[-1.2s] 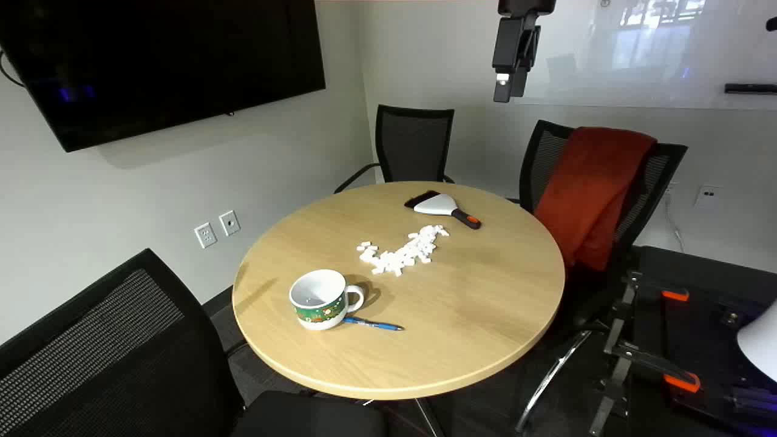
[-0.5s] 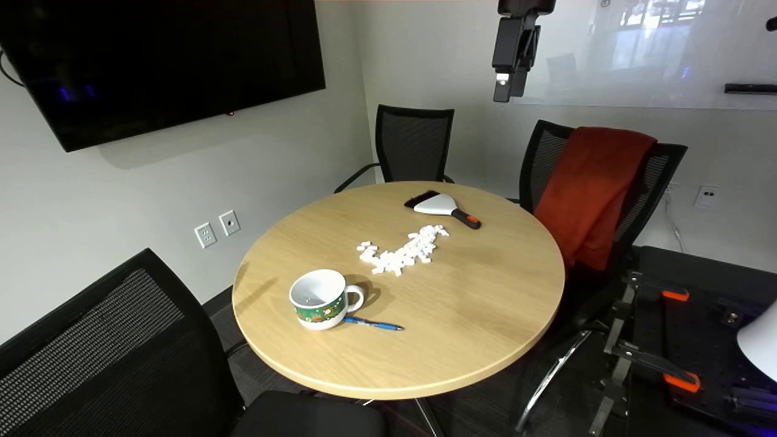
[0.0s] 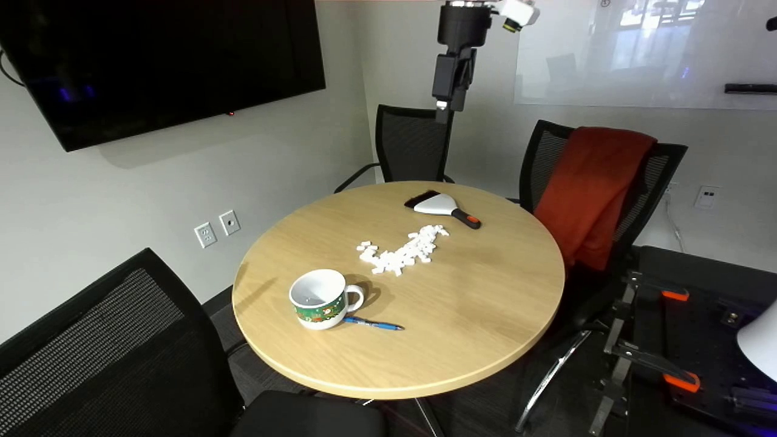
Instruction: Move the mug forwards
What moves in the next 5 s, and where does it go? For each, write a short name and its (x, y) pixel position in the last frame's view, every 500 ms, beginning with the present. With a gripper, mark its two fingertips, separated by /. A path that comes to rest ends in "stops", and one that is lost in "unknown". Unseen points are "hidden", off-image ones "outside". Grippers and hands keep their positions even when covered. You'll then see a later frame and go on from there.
gripper: (455, 111)/(442, 122) (437, 127)/(424, 140) (425, 140)/(413, 155) (381, 195)/(369, 213) (353, 227)/(340, 247) (349, 230)/(336, 250) (342, 259)/(330, 283) (335, 262)/(322, 288) (332, 266)/(323, 282) (327, 273)/(325, 276) (326, 273)/(324, 275)

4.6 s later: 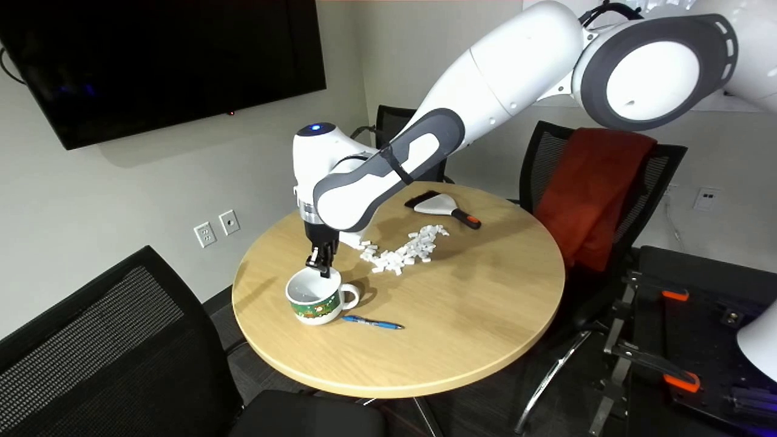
white and green patterned mug: (319, 295) (320, 295) (327, 283) (357, 273) (396, 274) (435, 276) (455, 273) (463, 264) (458, 261) (451, 268) (451, 273)
gripper: (326, 273)/(324, 276) (326, 272)/(325, 274) (333, 260)/(331, 263) (361, 250)/(359, 253) (392, 244)/(391, 246) (432, 251)/(431, 253) (461, 255)/(459, 257) (473, 245)/(471, 247) (467, 243)/(465, 244) (457, 248)/(455, 251) (456, 253)/(455, 255)

